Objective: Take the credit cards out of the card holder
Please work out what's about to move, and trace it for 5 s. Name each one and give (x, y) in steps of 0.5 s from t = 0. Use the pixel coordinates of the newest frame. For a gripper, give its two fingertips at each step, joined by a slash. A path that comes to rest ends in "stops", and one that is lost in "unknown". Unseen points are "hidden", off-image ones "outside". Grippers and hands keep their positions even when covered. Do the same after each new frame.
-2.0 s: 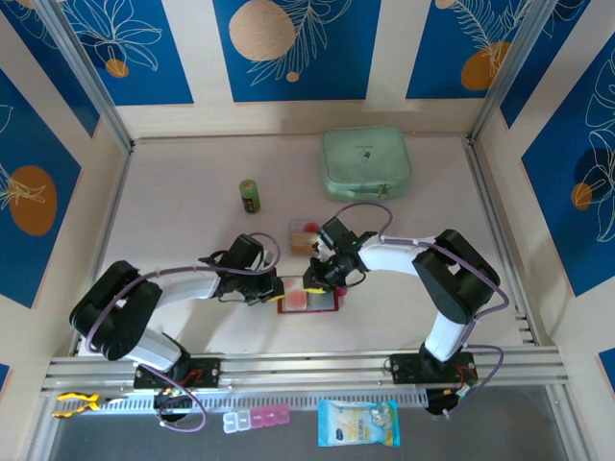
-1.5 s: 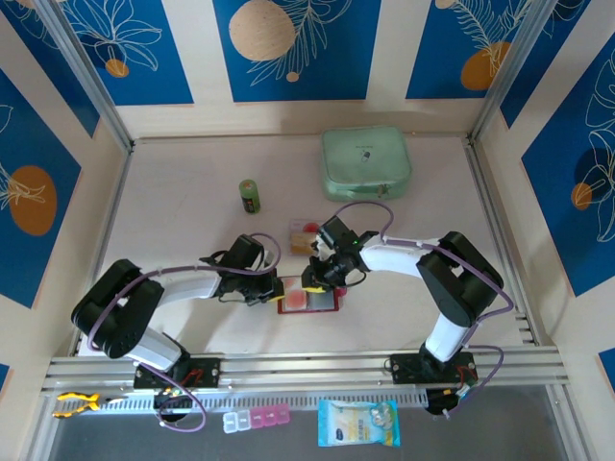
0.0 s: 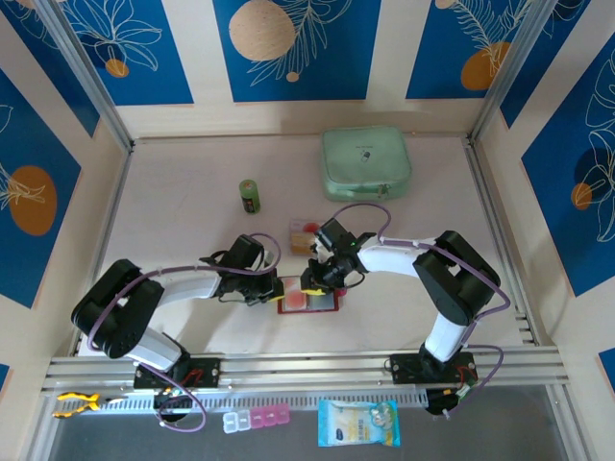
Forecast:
white card with red circles: (295, 293) (295, 293) (296, 293) (305, 292) (310, 292) (312, 292) (312, 292) (312, 292) (312, 292) (313, 290) (313, 279)
robot's right gripper: (310, 280)/(315, 281) (309, 281)/(312, 282) (312, 280)/(313, 281) (322, 279)/(323, 280) (328, 278)/(329, 278) (328, 277)/(329, 277) (327, 277)/(328, 277) (324, 277)/(327, 277) (322, 280)/(326, 280) (324, 278)/(325, 278) (326, 266)/(326, 266)

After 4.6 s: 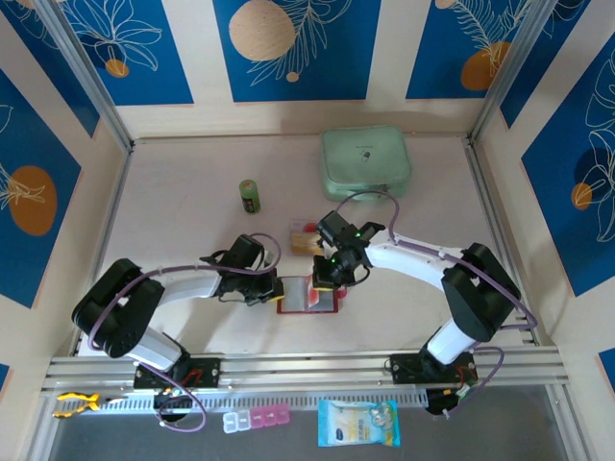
white card with red circles: (313, 290) (313, 277) (325, 275) (320, 247) (315, 222) (312, 224) (309, 226) stops
robot's left gripper: (285, 293)/(285, 293) (282, 293)/(282, 293) (280, 293)/(281, 292) (278, 289)/(280, 288) (271, 285)/(273, 284) (264, 287)/(267, 285) (260, 287)/(263, 286) (228, 275)/(259, 269) (190, 257)/(224, 250) (167, 235)/(201, 231) (172, 221)/(205, 218)
robot's right gripper: (325, 276)/(326, 276) (326, 264)/(326, 263) (339, 259)/(339, 259) (340, 225)/(340, 225) (333, 209)/(333, 209) (328, 211)/(328, 211) (325, 215)/(327, 210) (332, 229)/(349, 201) (372, 233)/(403, 220) (404, 222)/(437, 226) (408, 208)/(440, 214)

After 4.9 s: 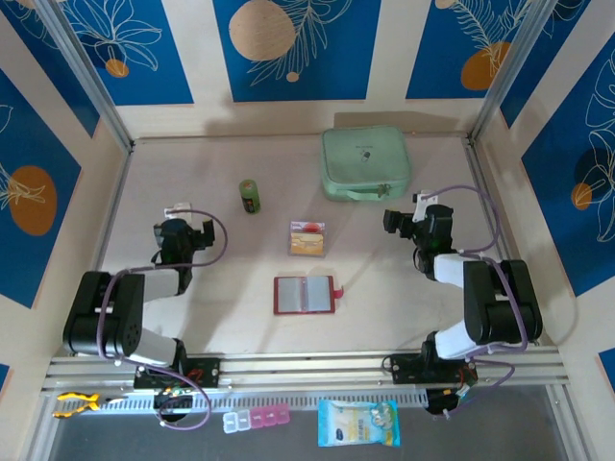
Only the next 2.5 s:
robot's left gripper: (169, 223)/(203, 219) (179, 219)/(212, 218) (181, 218)/(214, 218) (186, 216)/(218, 219) stops

